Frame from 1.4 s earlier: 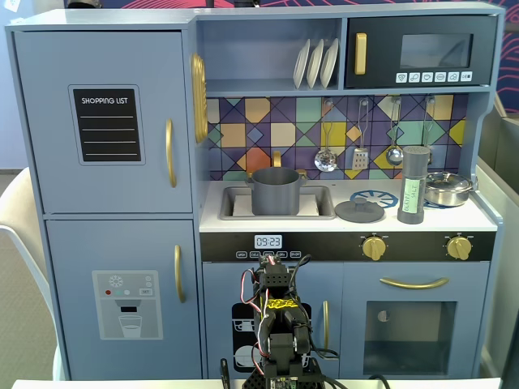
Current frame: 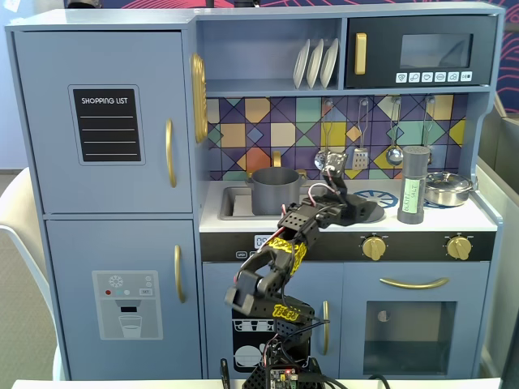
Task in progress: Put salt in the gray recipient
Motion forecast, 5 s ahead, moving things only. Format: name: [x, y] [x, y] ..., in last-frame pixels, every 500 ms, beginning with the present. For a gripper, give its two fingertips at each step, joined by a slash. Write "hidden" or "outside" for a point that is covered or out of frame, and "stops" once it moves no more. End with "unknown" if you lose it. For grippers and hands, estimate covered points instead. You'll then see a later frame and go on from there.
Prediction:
gray salt shaker with green label: [414, 185] [414, 185] [413, 184] [413, 182] [395, 154] [321, 126] [274, 135] [269, 135] [264, 135] [261, 137] [267, 143]
black robot gripper: [377, 204]/[371, 203] [406, 192]/[394, 190] [421, 184]/[404, 182] [426, 179]/[406, 176] [408, 158]/[388, 147] [324, 137]/[328, 109] [268, 143]/[283, 123] [263, 144]/[278, 124] [257, 144]/[274, 126] [254, 146]/[271, 128] [259, 149]/[275, 132]

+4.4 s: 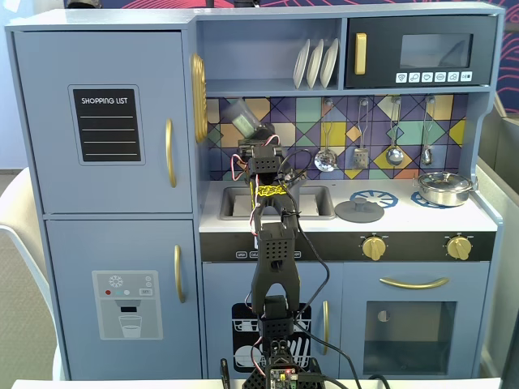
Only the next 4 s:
gray salt shaker with green label: [260, 135] [266, 146] [272, 130] [374, 132] [388, 152] [402, 173] [410, 185] stops
black robot gripper: [253, 144]/[270, 126] [257, 152]/[275, 135] [268, 139]/[277, 118] [388, 136]/[365, 126] [403, 152]/[379, 145] [418, 169]/[394, 164] [428, 178]/[402, 176] [427, 187]/[400, 182] [312, 189]/[301, 189]

